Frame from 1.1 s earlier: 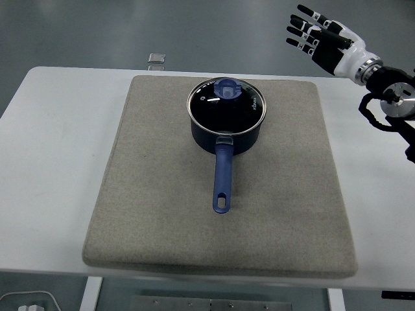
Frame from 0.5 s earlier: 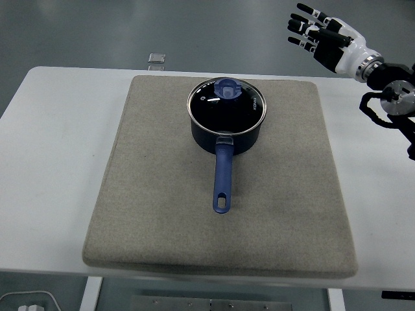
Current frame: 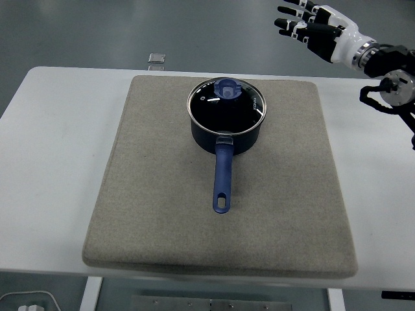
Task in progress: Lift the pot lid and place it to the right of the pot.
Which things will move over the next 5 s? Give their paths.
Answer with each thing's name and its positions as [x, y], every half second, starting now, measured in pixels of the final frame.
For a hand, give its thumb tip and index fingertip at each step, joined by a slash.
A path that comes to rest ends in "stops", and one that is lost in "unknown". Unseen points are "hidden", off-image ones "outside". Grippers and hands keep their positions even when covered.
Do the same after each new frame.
white and black robot hand: [276, 23]/[285, 1] [255, 43]/[254, 6] [227, 86]/[209, 46] [241, 97]/[206, 68] [240, 106]/[201, 80] [243, 104]/[204, 78] [244, 102]/[211, 82] stops

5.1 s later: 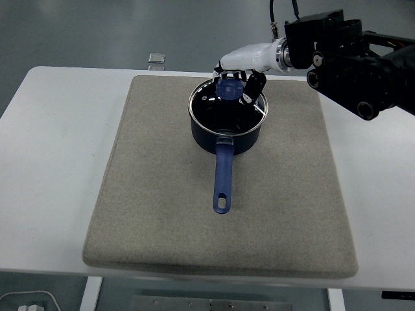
glass pot lid with blue knob: [228, 106] [232, 99] [258, 87] [288, 87] [304, 93] [303, 104] [296, 117] [294, 121] stops
white and black robot hand: [243, 102]/[214, 83] [248, 93]/[220, 74] [273, 82]/[248, 65] [301, 84]/[279, 66] [317, 91]/[297, 73] [316, 102]/[296, 85] [307, 116]/[288, 99] [306, 117]/[283, 91] [279, 90]/[266, 56] [268, 44]/[267, 14] [273, 26]/[278, 3]

